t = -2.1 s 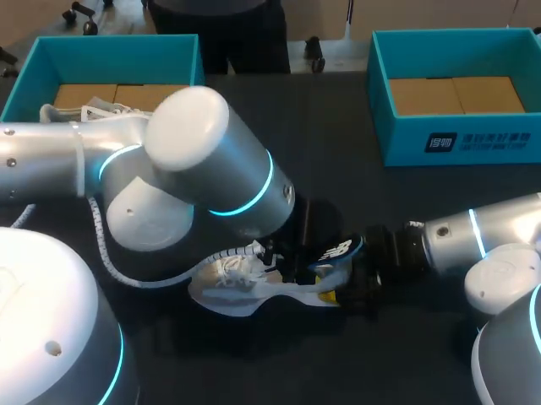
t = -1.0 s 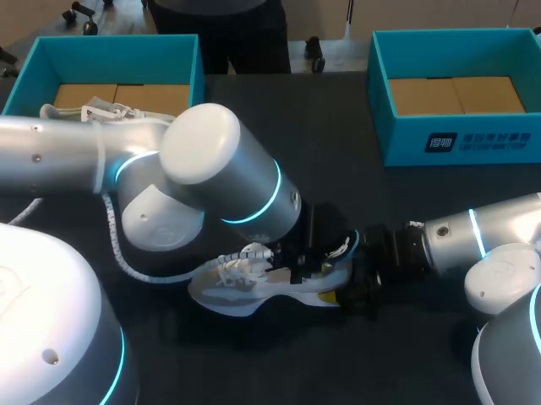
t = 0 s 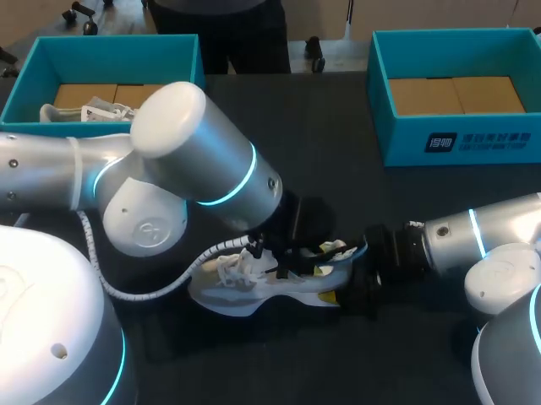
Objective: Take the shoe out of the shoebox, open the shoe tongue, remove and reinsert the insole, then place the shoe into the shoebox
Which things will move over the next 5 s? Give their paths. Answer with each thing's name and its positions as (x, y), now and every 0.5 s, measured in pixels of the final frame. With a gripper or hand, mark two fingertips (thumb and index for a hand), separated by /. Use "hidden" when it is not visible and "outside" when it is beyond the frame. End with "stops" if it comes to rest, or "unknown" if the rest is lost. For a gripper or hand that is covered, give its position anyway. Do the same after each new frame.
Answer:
blue and black insole: (293, 267) (294, 267) (294, 267) (294, 267) (295, 266) (299, 263) (307, 254) (317, 237) (324, 220) (329, 190) (327, 180)
robot's left gripper: (319, 255)/(318, 269) (323, 252)/(320, 275) (328, 254)/(325, 276) (330, 253)/(328, 273) (329, 258)/(329, 266) (329, 261)/(329, 264) (340, 247)/(340, 250) (346, 226)/(346, 229) (353, 200)/(353, 203) (355, 175)/(355, 178) (348, 157)/(347, 160)

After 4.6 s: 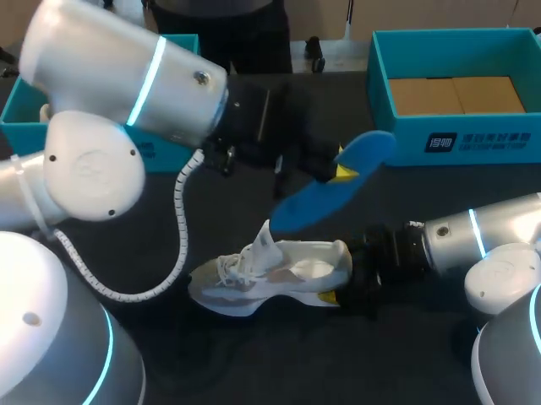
blue and black insole: (330, 184) (326, 179) (322, 174) (319, 167) (317, 159) (314, 151) (314, 152) (311, 158) (307, 165) stops
robot's left gripper: (355, 172)/(354, 175) (343, 156)/(342, 159) (339, 157)/(338, 160) (333, 138)/(332, 141) (334, 116)/(334, 117) (326, 108)/(325, 108) (326, 103)/(325, 103) (327, 100)/(327, 99) (313, 114)/(312, 114) stops
robot's right gripper: (319, 296)/(318, 262) (319, 296)/(318, 262) (319, 296)/(318, 262) (319, 296)/(318, 262) (319, 296)/(318, 262) (319, 296)/(318, 262) (319, 296)/(318, 262) (319, 296)/(318, 262) (319, 296)/(318, 262) (320, 298)/(319, 259) (332, 296)/(330, 258)

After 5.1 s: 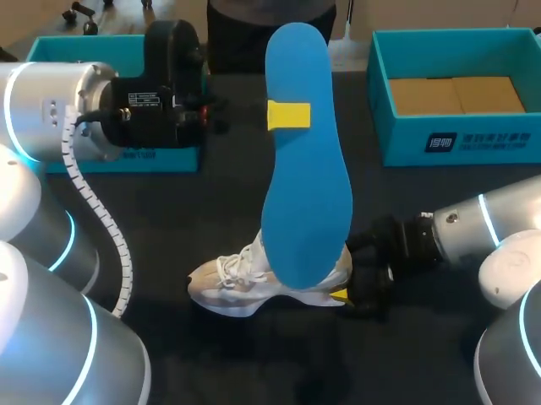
robot's right gripper: (332, 296)/(331, 258) (337, 292)/(336, 253) (338, 283)/(340, 242) (336, 274)/(341, 233) (325, 266)/(331, 225) (321, 263)/(327, 222) (317, 261)/(323, 220) (321, 265)/(324, 223) (315, 259)/(314, 218) (303, 265)/(301, 230) (300, 264)/(299, 252)

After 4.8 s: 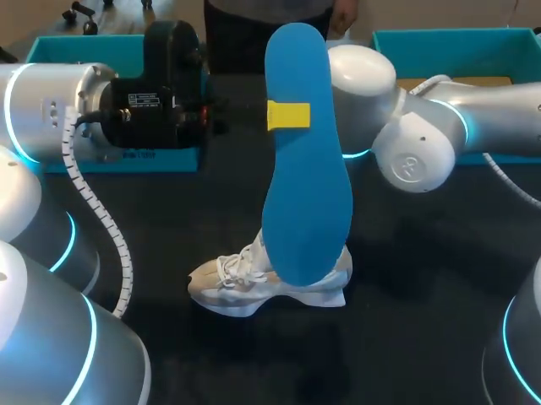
white and beige sneaker: (272, 278) (268, 264) (264, 249) (260, 235) (268, 239) (275, 239) (291, 239) (290, 244) (290, 253) stops
hand on the left: outside outside outside outside outside outside (239, 40)/(233, 52) (248, 48)/(243, 61) (255, 52)/(251, 69) (259, 53)/(255, 70) (260, 53)/(255, 70)
hand on the right: (332, 27)/(338, 34) (333, 27)/(339, 33) (334, 26)/(340, 33) (336, 26)/(341, 33) (330, 32)/(336, 38) (327, 33)/(333, 39) (329, 30)/(335, 37) (327, 24)/(333, 31) (330, 19)/(338, 25) (325, 22)/(327, 29) (316, 27)/(311, 35)
robot's right gripper: (300, 264)/(299, 244) (300, 261)/(299, 260) (298, 256)/(299, 255) (293, 241)/(294, 240) (294, 251)/(295, 251) (298, 253)/(300, 253) (313, 263)/(315, 263) (309, 267)/(311, 267) (311, 275)/(313, 275) (304, 276)/(315, 277) (285, 262)/(326, 267)

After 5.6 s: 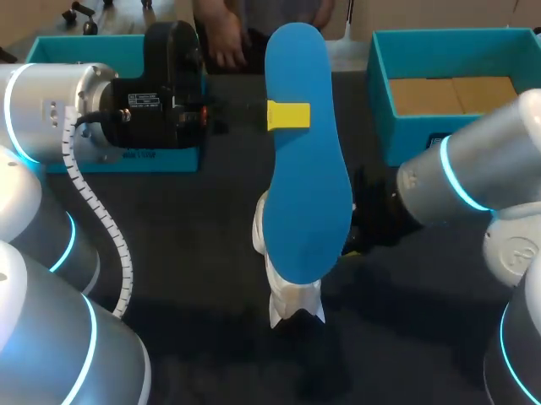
blue and black insole: (306, 161) (306, 161) (306, 161) (306, 161) (306, 161) (304, 155) (294, 142) (279, 131) (271, 127) (273, 136) (278, 140)
white and beige sneaker: (291, 255) (291, 255) (291, 255) (329, 257) (350, 263) (363, 267) stops
hand on the left: (249, 45)/(245, 64) (273, 91)/(263, 107) (270, 193)/(256, 211) (311, 187)/(294, 204) (314, 150)/(302, 166) (314, 91)/(306, 105) (334, 33)/(328, 44) outside outside outside outside
hand on the right: (309, 31)/(304, 40) (332, 19)/(340, 24) outside outside outside outside (353, 12)/(358, 18) outside outside outside outside
robot's left gripper: (311, 114)/(310, 114) (311, 114)/(310, 114) (311, 114)/(310, 114) (311, 114)/(310, 114) (311, 114)/(310, 114) (312, 116)/(311, 116) (303, 126)/(302, 128) (286, 121)/(286, 124) (278, 130)/(277, 134) (277, 136)/(276, 140) (284, 139)/(284, 142)
robot's right gripper: (300, 241)/(338, 252) (316, 232)/(348, 246) (323, 223)/(349, 239) (346, 206)/(366, 226) (371, 168)/(386, 195) (371, 155)/(387, 183) (372, 155)/(388, 183) (372, 155)/(388, 183) (373, 145)/(387, 182) (366, 123)/(372, 166) (356, 122)/(362, 168)

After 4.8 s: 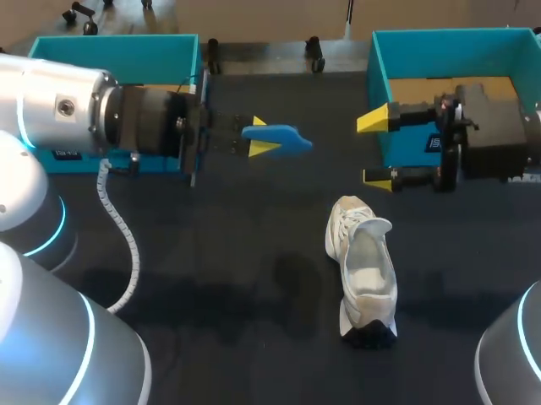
blue and black insole: (276, 140) (279, 139) (279, 145) (288, 163) (303, 167) (313, 171) (315, 167) (322, 165) (332, 172) (329, 178) (325, 184)
hand on the right: outside outside outside outside outside outside outside (48, 115)/(56, 122) (51, 112)/(64, 123) (55, 114)/(68, 125) (58, 117)/(71, 127)
robot's left gripper: (281, 139)/(280, 142) (284, 139)/(283, 142) (285, 147)/(284, 150) (294, 172)/(293, 174) (308, 179)/(308, 181) (322, 184)/(322, 186) (324, 185)/(323, 187) (320, 167)/(312, 200) (304, 161)/(291, 205) (296, 143)/(267, 190) (295, 122)/(255, 167)
robot's right gripper: (359, 129)/(364, 174) (353, 118)/(361, 164) (346, 119)/(354, 165) (330, 125)/(338, 170) (321, 133)/(325, 162) (316, 139)/(319, 160) (316, 150)/(316, 152) (321, 149)/(321, 151) (332, 154)/(332, 156) (331, 166)/(331, 168) (324, 172)/(324, 174)

